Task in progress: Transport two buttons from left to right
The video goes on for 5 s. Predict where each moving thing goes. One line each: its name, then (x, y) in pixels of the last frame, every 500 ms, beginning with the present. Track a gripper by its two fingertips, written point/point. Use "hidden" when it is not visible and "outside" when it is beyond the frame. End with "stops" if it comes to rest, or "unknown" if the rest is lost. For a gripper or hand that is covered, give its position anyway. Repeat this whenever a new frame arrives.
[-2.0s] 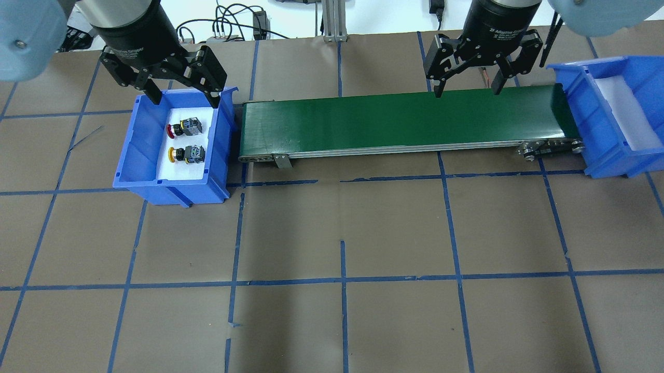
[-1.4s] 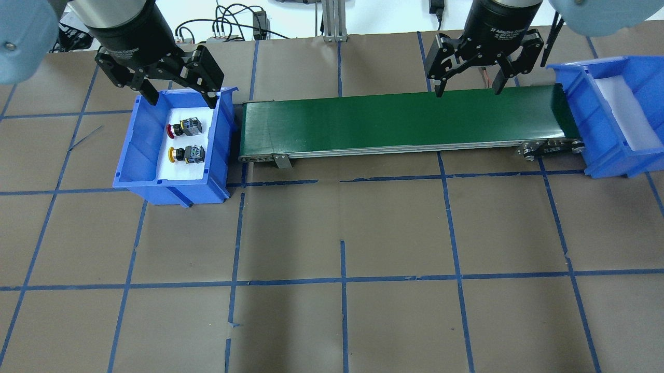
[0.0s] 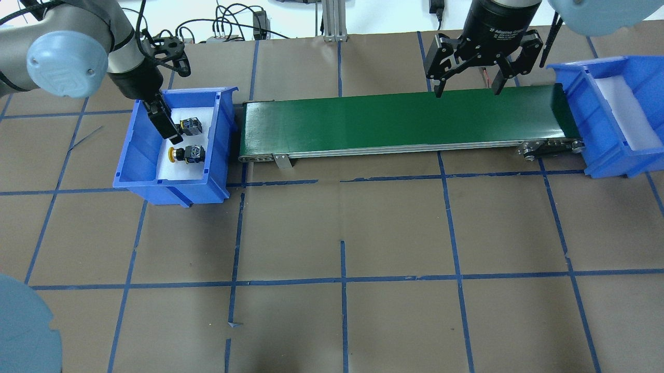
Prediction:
yellow push button: (187, 154) (187, 154) (187, 154) (187, 154) (182, 143) (167, 118) (198, 106) (243, 113) (271, 121) (283, 125) (287, 127)
robot's left gripper: (167, 115)/(178, 142) (176, 127)/(179, 154) (180, 137)/(183, 162) (185, 146)/(187, 169) (183, 143)/(184, 155) (166, 117)/(174, 128) (193, 103)/(209, 109) (243, 112)/(259, 113) (270, 124)/(287, 122) (279, 128)/(295, 124) (267, 122)/(302, 114)

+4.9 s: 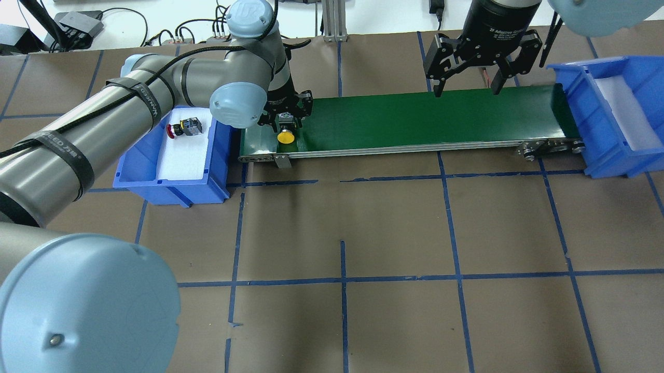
yellow push button: (286, 127) (292, 126) (299, 126) (304, 126) (310, 125) (315, 125) (321, 125) (325, 124) (331, 124) (337, 124) (342, 124)
red push button: (185, 128) (185, 128) (185, 128) (185, 128) (185, 128) (173, 114) (199, 111) (249, 119) (268, 123) (274, 124) (279, 123)
robot's left gripper: (271, 125)/(301, 118) (223, 106)/(262, 107) (172, 96)/(200, 114) (180, 100)/(189, 127) (186, 115)/(189, 137) (178, 109)/(180, 119) (190, 95)/(200, 103) (249, 113)/(263, 114) (263, 115)/(275, 115) (249, 112)/(284, 111) (220, 114)/(266, 113)

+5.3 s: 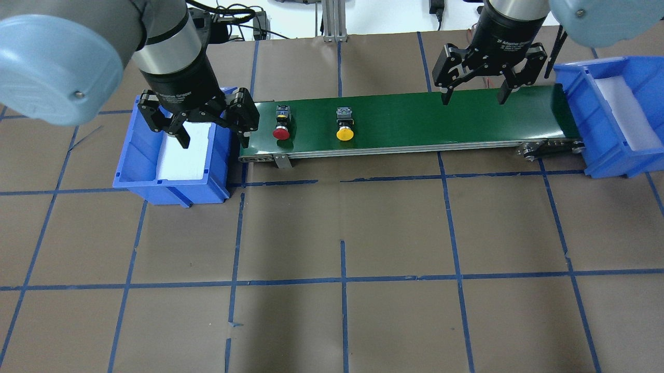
yellow push button: (344, 123) (350, 123) (356, 123) (361, 123) (366, 122) (372, 122) (377, 122) (382, 121) (388, 121) (394, 121) (399, 120)
red push button: (282, 122) (288, 122) (293, 122) (299, 122) (304, 121) (309, 121) (314, 121) (319, 120) (324, 120) (331, 120) (335, 120)
robot's left gripper: (191, 143)/(245, 143) (191, 143)/(245, 143) (195, 132)/(249, 131) (194, 133)/(247, 133) (192, 136)/(246, 136) (189, 134)/(242, 133) (188, 128)/(242, 127) (188, 128)/(242, 127) (187, 128)/(241, 127) (175, 125)/(228, 122) (175, 128)/(229, 126)
robot's right gripper: (446, 100)/(497, 100) (442, 95)/(491, 94) (436, 95)/(481, 94) (428, 101)/(470, 101) (425, 101)/(466, 101) stops

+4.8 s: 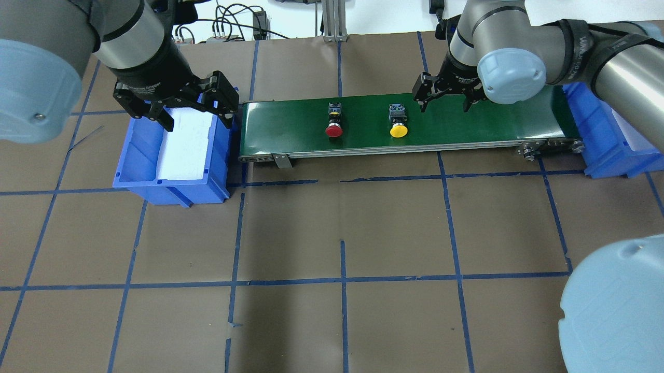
yellow push button: (397, 120) (400, 120) (408, 120) (413, 120) (419, 119) (423, 119) (428, 119) (433, 118) (490, 75) (586, 59) (630, 85)
red push button: (334, 120) (337, 119) (345, 119) (350, 119) (356, 118) (360, 118) (363, 118) (369, 118) (376, 117) (382, 117) (387, 117)
robot's right gripper: (425, 108)/(464, 108) (427, 106)/(466, 105) (419, 105)/(457, 104) (407, 101)/(443, 100) (396, 107)/(431, 105) (407, 107)/(442, 105) (417, 107)/(444, 106) (428, 99)/(443, 99) (488, 55)/(505, 55) (581, 46)/(598, 45) (621, 81)/(635, 79)

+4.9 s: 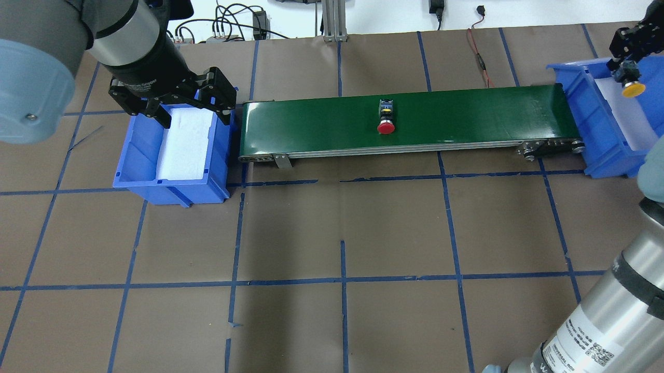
yellow push button: (630, 81) (632, 106) (630, 111) (623, 115) (622, 115) (622, 115) (622, 115) hidden hidden hidden (622, 115)
red push button: (386, 117) (391, 116) (396, 116) (401, 116) (409, 116) (415, 115) (420, 115) (425, 115) (429, 114) (457, 88) (497, 64)
robot's right gripper: (619, 75)/(634, 74) (616, 95)/(629, 93) (613, 99)/(626, 97) (616, 79)/(644, 73) (581, 47)/(615, 36) (482, 59)/(517, 50) (418, 82)/(453, 75) (410, 101)/(443, 94) (421, 112)/(440, 109) (437, 91)/(450, 89) (513, 50)/(527, 48)

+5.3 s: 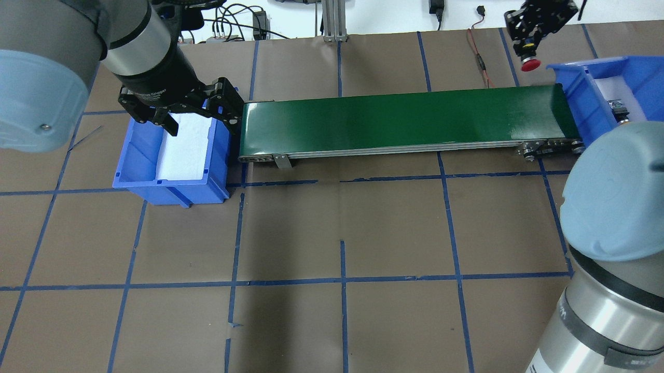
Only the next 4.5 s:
red push button: (528, 54) (570, 69) (611, 84) (610, 93) stops
robot's right gripper: (581, 43)/(595, 41) (608, 61)/(622, 60) (604, 78)/(617, 77) (599, 88)/(612, 87) (600, 91)/(613, 90) (598, 81)/(628, 79) (589, 56)/(627, 50) (513, 49)/(556, 41) (453, 73)/(501, 65) (446, 97)/(497, 89)

